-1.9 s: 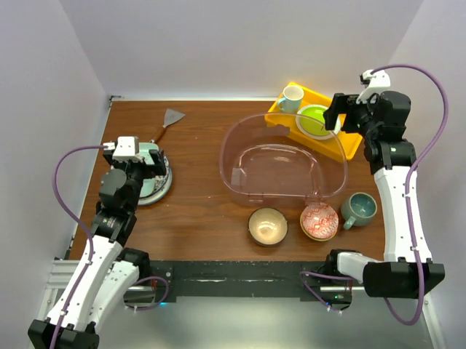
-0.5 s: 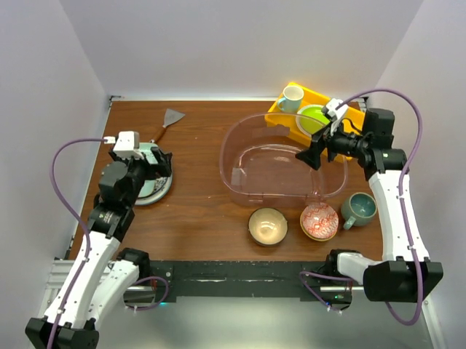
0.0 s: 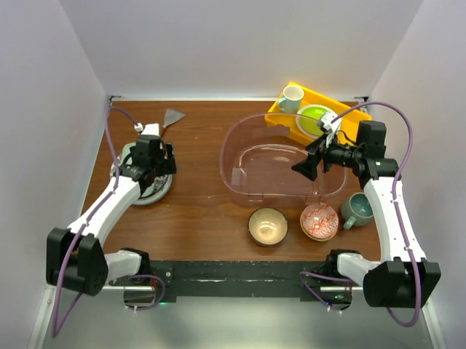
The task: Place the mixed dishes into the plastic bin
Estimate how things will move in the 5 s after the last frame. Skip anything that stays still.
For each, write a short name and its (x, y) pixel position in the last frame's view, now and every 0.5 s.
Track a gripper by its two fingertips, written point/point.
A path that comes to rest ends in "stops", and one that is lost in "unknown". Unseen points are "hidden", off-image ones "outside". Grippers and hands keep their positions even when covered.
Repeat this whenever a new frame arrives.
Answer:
mint green rectangular dish: (139, 170) (139, 170) (138, 170) (137, 168) (141, 164) (142, 160) (147, 156) (161, 153) (178, 150) (198, 149) (218, 147)
robot's left gripper: (149, 167)/(171, 165) (148, 169)/(158, 169) (150, 173)/(157, 173) (151, 169)/(153, 170) (152, 164)/(153, 164) (152, 162)/(153, 163) (155, 161)/(156, 161) (165, 160)/(166, 160) (183, 159)/(184, 160) (201, 159)/(203, 160) (221, 163)/(222, 164)

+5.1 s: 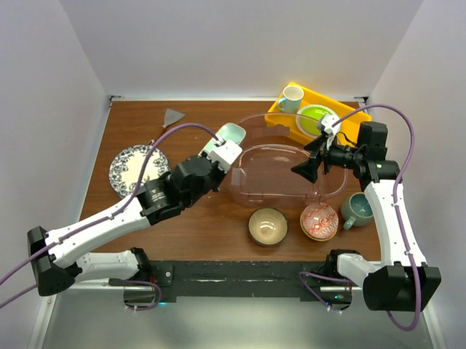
mint green rectangular dish: (221, 146) (238, 145) (262, 143) (275, 146) (271, 147) (269, 155) stops
robot's left gripper: (224, 163)/(225, 164) (245, 161)/(246, 162) (266, 160)/(266, 161) (277, 160)/(278, 161) (273, 158)/(274, 159) (274, 164)/(274, 165) (271, 163)/(271, 165) (269, 155)/(271, 166) (269, 143)/(274, 164) (267, 132)/(275, 155) (239, 119)/(257, 143)
robot's right gripper: (292, 168)/(304, 148) (294, 162)/(309, 145) (299, 146)/(319, 139) (313, 136)/(336, 137) (315, 135)/(338, 137) (315, 135)/(338, 137) (315, 135)/(338, 137) (316, 135)/(339, 137) (317, 135)/(340, 136) (316, 135)/(339, 136) (303, 148)/(322, 138)

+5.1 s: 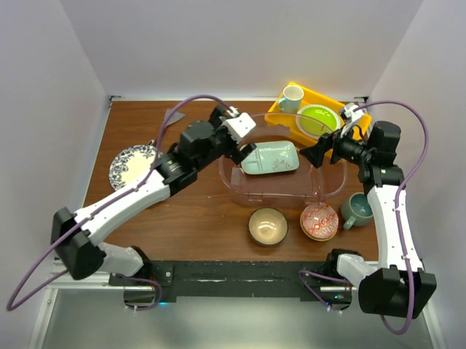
white plate with dark floral pattern: (139, 172) (139, 172) (139, 172) (139, 172) (139, 172) (139, 172) (140, 170) (141, 167) (141, 165) (143, 164) (147, 165)
robot's left gripper: (232, 119)/(252, 142) (179, 136)/(205, 147) (135, 150)/(159, 146) (120, 159)/(140, 149) (111, 172)/(128, 160) (107, 183)/(123, 171) (112, 183)/(118, 178) (114, 175)/(115, 174) (113, 174)/(115, 173) (116, 171)/(117, 170) (120, 171)/(121, 170)
robot's right gripper: (301, 150)/(319, 139) (296, 159)/(309, 143) (295, 160)/(308, 144) (294, 162)/(307, 146) (286, 167)/(297, 151) (279, 172)/(289, 155) stops

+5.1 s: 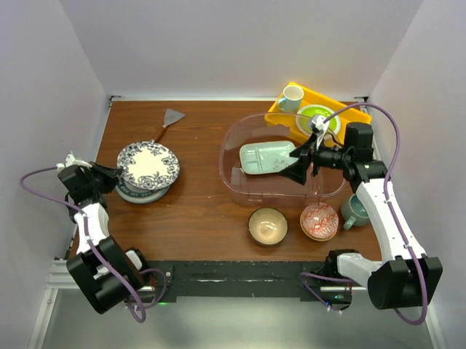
white plate with dark floral pattern: (148, 165) (152, 159) (160, 153) (169, 147) (176, 145) (182, 147) (191, 146) (204, 142) (232, 130) (260, 124) (268, 129)
robot's left gripper: (121, 171)/(121, 170) (123, 165)/(123, 164) (132, 159)/(132, 158) (138, 150)/(139, 149) (144, 147)/(145, 147) (150, 148)/(150, 147) (153, 147)/(154, 147) (153, 148)/(156, 144) (142, 145)/(158, 143) (138, 160)/(158, 158) (138, 161)/(158, 159)
robot's right gripper: (280, 172)/(289, 155) (280, 164)/(289, 145) (264, 153)/(270, 132) (224, 144)/(232, 129) (218, 131)/(232, 122) (216, 126)/(233, 123) (202, 141)/(216, 138) (211, 138)/(212, 138) (257, 123)/(258, 123) (283, 123)/(284, 123) (290, 128)/(291, 129)

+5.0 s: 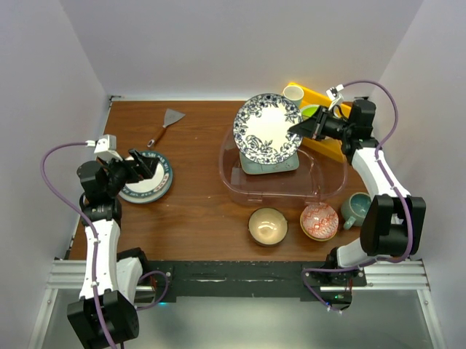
white plate with dark floral pattern: (268, 129) (269, 132) (270, 134) (273, 144) (272, 150) (271, 156) (272, 158) stops
robot's left gripper: (138, 161)/(158, 159) (138, 161)/(158, 159) (138, 162)/(158, 159) (139, 162)/(159, 159) (139, 162)/(159, 159) (139, 162)/(159, 159) (139, 162)/(158, 159) (137, 162)/(157, 158) (134, 167)/(154, 161) (136, 168)/(157, 162) (144, 171)/(164, 167)
robot's right gripper: (290, 128)/(291, 129) (291, 131)/(291, 131) (291, 132)/(292, 132) (293, 143)/(294, 143) (291, 154)/(292, 155) (288, 153)/(292, 155) (286, 149)/(299, 153) (285, 152)/(302, 154) (285, 150)/(304, 150) (287, 144)/(305, 132) (288, 159)/(302, 143)

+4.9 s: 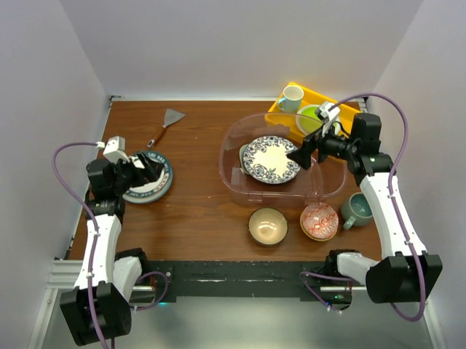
robot's left gripper: (143, 169)/(163, 165) (153, 173)/(175, 169) (161, 175)/(186, 174) (160, 179)/(185, 180) (158, 176)/(182, 179) (164, 173)/(173, 176) (165, 173)/(172, 175) (164, 174)/(169, 176) (160, 176)/(167, 178) (160, 176)/(162, 177) (156, 165)/(158, 165)

